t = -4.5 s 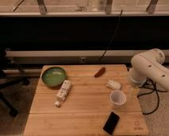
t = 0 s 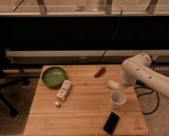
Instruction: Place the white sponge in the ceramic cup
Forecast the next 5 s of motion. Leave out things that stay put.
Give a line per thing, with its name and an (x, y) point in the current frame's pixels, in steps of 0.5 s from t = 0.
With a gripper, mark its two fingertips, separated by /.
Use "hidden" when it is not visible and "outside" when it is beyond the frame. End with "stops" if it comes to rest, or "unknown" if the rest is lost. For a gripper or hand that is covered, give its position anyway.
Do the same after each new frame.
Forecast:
robot's right gripper: (121, 89)/(120, 88) (121, 88)/(118, 79) (118, 89)/(113, 73) (115, 90)/(110, 75) (112, 90)/(108, 77) (112, 91)/(109, 79) (112, 89)/(111, 81) (111, 84)/(111, 83) (112, 81)/(111, 81) (113, 83)/(113, 83) (114, 85)/(113, 84)

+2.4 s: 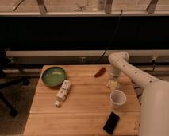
white sponge: (114, 85) (114, 85) (115, 85) (115, 85) (116, 85) (116, 85) (117, 84) (117, 85) (118, 85) stops
robot's right gripper: (112, 91)/(108, 79) (112, 90)/(110, 80) (111, 85)/(110, 83) (112, 82)/(112, 81) (113, 83)/(113, 83) (113, 84)/(113, 83) (114, 85)/(114, 84) (115, 86)/(114, 85) (116, 87)/(116, 86) stops

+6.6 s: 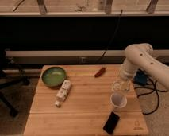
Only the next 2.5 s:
white sponge: (120, 87) (120, 90) (121, 96) (121, 99) (120, 99) (120, 98)
robot's right gripper: (118, 87)/(118, 86) (118, 92)/(117, 91) (118, 97)/(118, 96) (118, 100)/(117, 97) (121, 106)/(115, 93) (122, 108)/(115, 90)

